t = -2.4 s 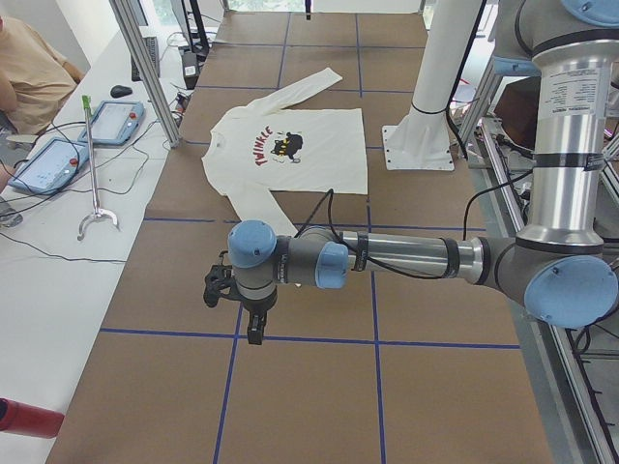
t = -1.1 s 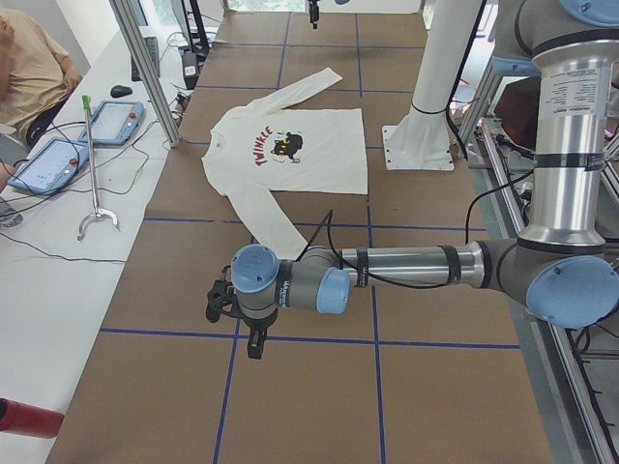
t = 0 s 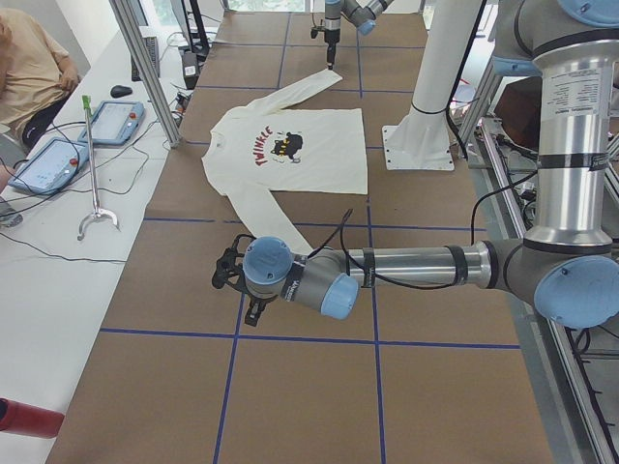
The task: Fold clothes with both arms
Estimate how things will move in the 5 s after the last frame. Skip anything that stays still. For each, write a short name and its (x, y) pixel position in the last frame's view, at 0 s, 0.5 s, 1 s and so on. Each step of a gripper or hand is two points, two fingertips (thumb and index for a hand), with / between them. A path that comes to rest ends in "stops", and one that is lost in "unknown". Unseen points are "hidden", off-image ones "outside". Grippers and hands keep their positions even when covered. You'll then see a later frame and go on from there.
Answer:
hand on the left: (5, 28)/(1, 22) (35, 57)/(37, 56) (64, 85)/(71, 89) (63, 85)/(70, 89) (61, 85)/(68, 89) (59, 84)/(66, 89) (56, 83)/(63, 89) stops
robot's left gripper: (255, 314)/(269, 281) (258, 316)/(271, 284) (259, 317)/(272, 285) (263, 321)/(276, 288) (266, 318)/(279, 285) (267, 317)/(279, 284) (267, 317)/(280, 284) (267, 318)/(280, 285) (268, 319)/(280, 286) (267, 317)/(278, 284) (265, 309)/(277, 276)
robot's right gripper: (331, 70)/(332, 64) (329, 70)/(331, 66) (330, 70)/(331, 67) (329, 70)/(329, 70) (321, 67)/(321, 67) (294, 74)/(294, 74) (255, 98)/(255, 98) (238, 126)/(238, 126) (246, 149)/(246, 149) (247, 157)/(247, 157) (245, 162)/(249, 160)

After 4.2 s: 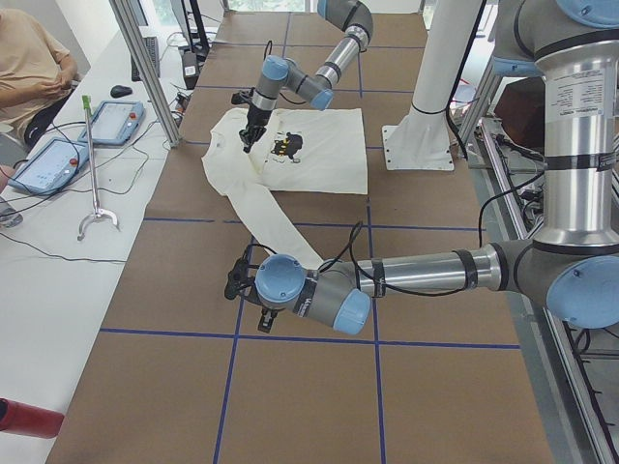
robot's left gripper: (268, 319)/(280, 286) (267, 316)/(278, 282) (266, 303)/(277, 271) (284, 278)/(286, 251) (292, 284)/(292, 260) (298, 289)/(298, 270) (300, 287)/(300, 274) (300, 286)/(300, 276) (301, 288)/(300, 275) (301, 287)/(301, 277) (301, 283)/(301, 280)
robot's right gripper: (246, 152)/(246, 152) (246, 159)/(247, 159) (245, 163)/(253, 161) (255, 149)/(269, 145) (270, 115)/(282, 112) (274, 109)/(285, 106) (274, 101)/(285, 98) stops

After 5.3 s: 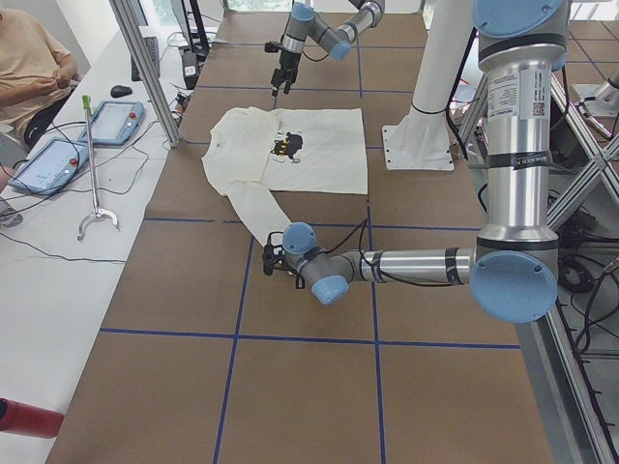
cream long-sleeve printed shirt: (280, 164) (281, 160) (282, 156) (284, 152) stops
hand on the left: (51, 81)/(58, 87) (51, 81)/(57, 86) outside outside outside outside outside outside (11, 24)/(5, 15) stops
robot's left gripper: (301, 272)/(301, 272) (290, 199)/(290, 199) (273, 121)/(273, 121) (271, 93)/(271, 93) (276, 94)/(276, 93) (276, 93)/(274, 84) (291, 104)/(287, 88) (298, 116)/(296, 99) stops
robot's right gripper: (274, 96)/(285, 94) (280, 78)/(289, 75) (291, 52)/(297, 48) (294, 42)/(300, 39) (294, 42)/(300, 38) (296, 46)/(302, 43) (313, 70)/(321, 66) (344, 100)/(353, 96) (355, 109)/(363, 105) (355, 111)/(362, 107) (356, 111)/(360, 109)

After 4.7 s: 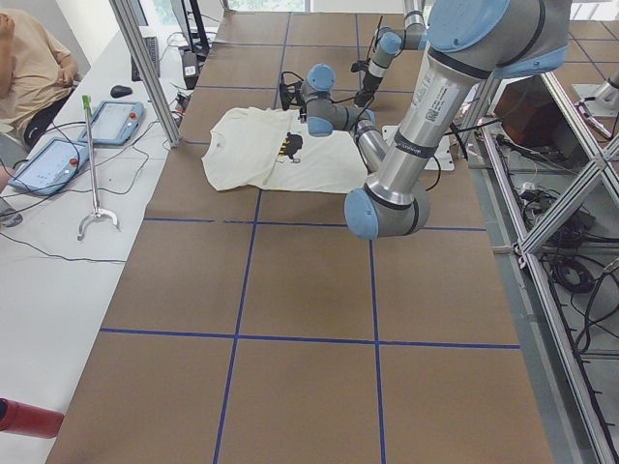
hand on the left: (11, 24)/(5, 15) (10, 24)/(4, 15) (10, 24)/(4, 15) (10, 24)/(4, 15) (10, 24)/(4, 15) (10, 24)/(4, 15) (10, 24)/(4, 15) (15, 30)/(12, 23) (32, 48)/(37, 49) (48, 65)/(56, 69) (60, 78)/(68, 83)
robot's left gripper: (299, 118)/(297, 100) (299, 118)/(297, 100) (299, 121)/(297, 104) (324, 149)/(319, 134) (355, 178)/(349, 165) (360, 192)/(355, 182) (363, 195)/(359, 186) (365, 195)/(361, 188) (368, 195)/(364, 189) (368, 197)/(365, 191) (371, 190)/(371, 190)

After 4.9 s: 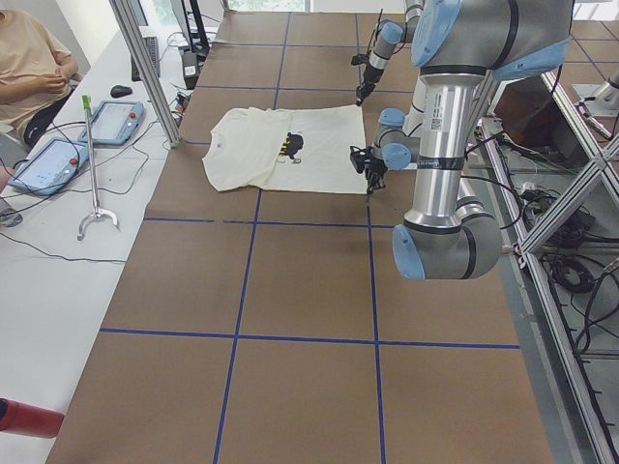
cream long-sleeve printed shirt: (286, 149) (288, 147) (289, 145) (288, 144) (278, 144) (268, 145) (264, 146) stops
robot's left gripper: (369, 192)/(369, 192) (375, 172)/(374, 172) (376, 155)/(375, 155) (342, 149)/(342, 149) (302, 151)/(302, 150) (263, 165)/(263, 164) (237, 176)/(237, 176) (229, 181)/(229, 180) (223, 178)/(222, 172) (229, 176)/(229, 169) (232, 177)/(231, 169)
robot's right gripper: (358, 106)/(358, 106) (360, 100)/(360, 100) (366, 86)/(366, 86) (341, 75)/(341, 75) (309, 81)/(309, 81) (272, 85)/(273, 85) (249, 91)/(250, 91) (245, 99)/(245, 98) (245, 100)/(247, 99) (269, 101)/(275, 98) (292, 105)/(301, 102)

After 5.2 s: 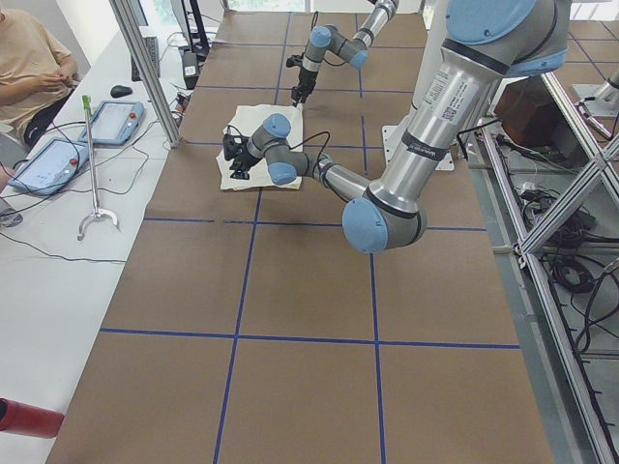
cream long-sleeve printed shirt: (262, 147) (262, 146) (270, 143) (296, 134) (321, 125) (325, 124) (325, 124) (324, 124) (323, 125) (321, 126) (309, 132)
robot's left gripper: (232, 177)/(231, 170) (233, 182)/(233, 174) (234, 184)/(234, 176) (237, 173)/(236, 165) (262, 152)/(261, 143) (298, 154)/(295, 143) (310, 164)/(307, 154) (315, 169)/(312, 160) (315, 168)/(313, 165) (303, 168)/(302, 168) (263, 161)/(263, 160)
robot's right gripper: (294, 106)/(302, 103) (297, 108)/(302, 105) (304, 103)/(305, 102) (356, 93)/(356, 93) (391, 98)/(394, 95) (368, 93)/(377, 88) (339, 84)/(350, 81) (335, 85)/(346, 82) stops

